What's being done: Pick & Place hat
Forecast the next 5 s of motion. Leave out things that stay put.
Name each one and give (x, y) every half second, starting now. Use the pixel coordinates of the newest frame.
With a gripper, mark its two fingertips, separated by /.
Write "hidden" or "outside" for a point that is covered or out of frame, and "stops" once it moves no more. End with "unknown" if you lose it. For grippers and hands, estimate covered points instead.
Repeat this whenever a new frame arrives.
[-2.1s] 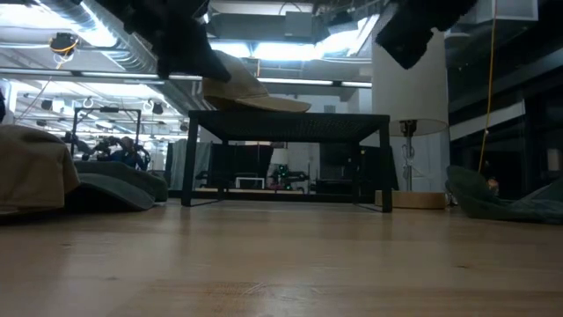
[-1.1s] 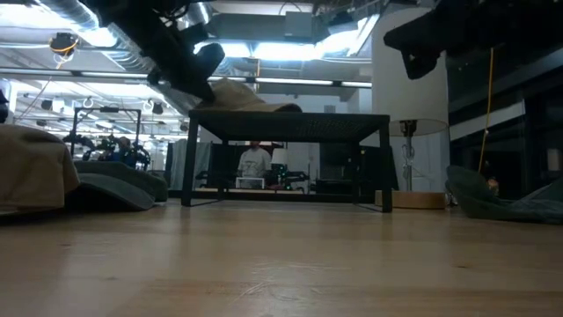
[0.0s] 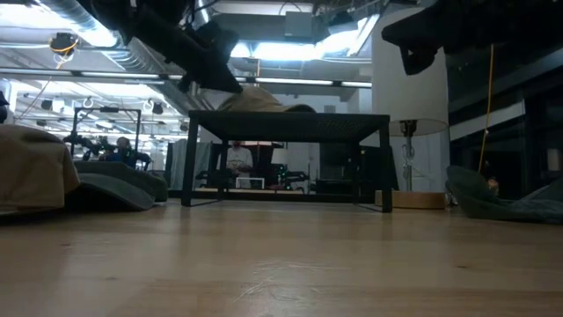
robot's left gripper: (242, 91)/(242, 91) (228, 60)/(228, 60) (263, 58)/(263, 58) (228, 79)/(228, 79) (210, 90)/(210, 90) stops
robot's right gripper: (384, 35)/(382, 37) (386, 43)/(384, 44) (339, 83)/(340, 83) (319, 99)/(319, 91) (309, 114)/(308, 101) (306, 108)/(306, 97) (308, 112)/(308, 101) (311, 113)/(310, 102) (305, 92)/(307, 84) (316, 103)/(317, 98) (307, 116)/(310, 110)

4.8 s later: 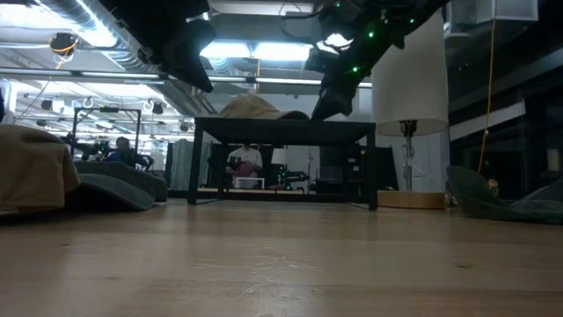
robot's left gripper: (211, 91)/(211, 91) (211, 91)/(211, 91) (211, 92)/(211, 92) (211, 92)/(211, 92) (211, 92)/(211, 92) (235, 55)/(235, 55) (274, 31)/(274, 31) (235, 66)/(235, 66) (241, 95)/(248, 93) (237, 106)/(248, 104) (238, 119)/(249, 119)
robot's right gripper: (313, 120)/(314, 115) (304, 121)/(306, 115) (296, 116)/(299, 110) (297, 113)/(297, 112) (300, 118)/(300, 118) (318, 71)/(318, 71) (324, 73)/(324, 73) (324, 81)/(324, 81) stops

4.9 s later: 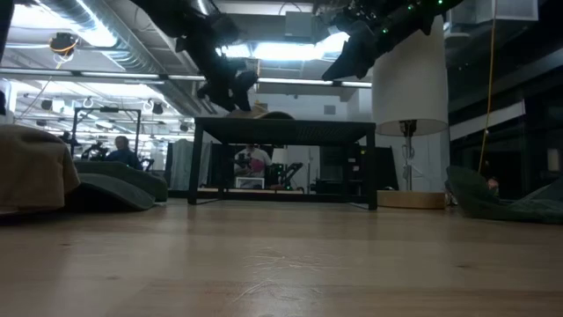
tan baseball cap: (256, 114) (257, 116) (259, 111) (260, 106) (262, 101) (263, 104) stops
robot's left gripper: (238, 115)/(249, 114) (248, 120)/(250, 119) (258, 84)/(258, 84) (265, 78)/(265, 78) (255, 92)/(255, 92) (253, 93)/(255, 92) (258, 78)/(264, 76) (287, 54)/(289, 53) (308, 76)/(308, 76) (323, 101)/(323, 101) (306, 119)/(306, 119)
robot's right gripper: (324, 78)/(324, 79) (324, 79)/(324, 79) (325, 80)/(325, 81) (329, 84)/(329, 84) (329, 84)/(329, 84) (328, 83)/(328, 83) (332, 87)/(332, 87) (356, 96)/(356, 96) (380, 84)/(380, 85) (393, 84)/(393, 84) (381, 80)/(381, 81)

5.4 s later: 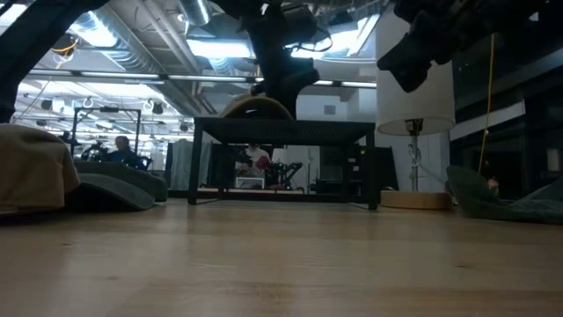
robot's left gripper: (291, 125)/(292, 125) (284, 121)/(284, 121) (292, 80)/(292, 80) (276, 57)/(276, 57) (260, 80)/(260, 79) (272, 58)/(272, 58) stops
robot's right gripper: (379, 65)/(379, 66) (380, 65)/(380, 65) (381, 64)/(381, 65) (391, 62)/(391, 63) (389, 65)/(389, 65) (372, 69)/(372, 70) (368, 66)/(368, 67) (368, 65)/(367, 66) (361, 51)/(360, 51) (354, 33)/(354, 34) (354, 27)/(354, 28)

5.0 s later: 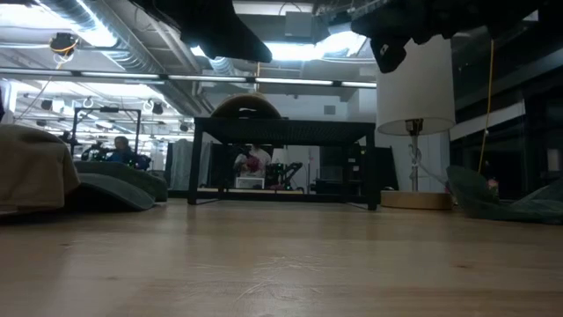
robot's left gripper: (271, 59)/(271, 59) (271, 59)/(271, 59) (271, 59)/(271, 59) (271, 59)/(271, 59) (271, 59)/(271, 59) (271, 59)/(271, 59) (255, 64)/(255, 64) (254, 59)/(254, 59) (254, 59)/(254, 59) outside outside
robot's right gripper: (354, 27)/(354, 28) (350, 27)/(350, 27) (348, 24)/(348, 24) (348, 24)/(348, 24) (348, 23)/(348, 23) (348, 23)/(348, 23) outside/(364, 1) (366, 5)/(365, 5) outside outside (368, 0)/(368, 1)

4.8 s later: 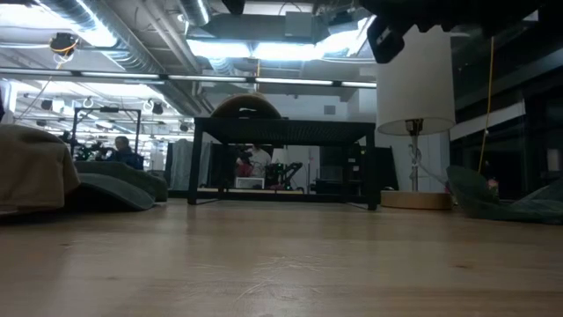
dark green baseball cap: (510, 200) (510, 200) (510, 200) (510, 200) (510, 200) (510, 200) (510, 200) (508, 198) (505, 195) (466, 173) (410, 99)
robot's left gripper: outside outside (277, 28)/(277, 28) (277, 56)/(277, 56) (278, 57)/(278, 57) (279, 49)/(279, 49) (276, 50)/(276, 49) (270, 61)/(270, 61) (269, 56)/(269, 56) stops
robot's right gripper: outside/(362, 1) (397, 1)/(396, 2) (473, 61)/(472, 62) outside outside/(561, 160) outside/(549, 196) (558, 223)/(536, 207) (544, 222)/(533, 211) (539, 219)/(539, 219) (477, 146)/(476, 147) outside

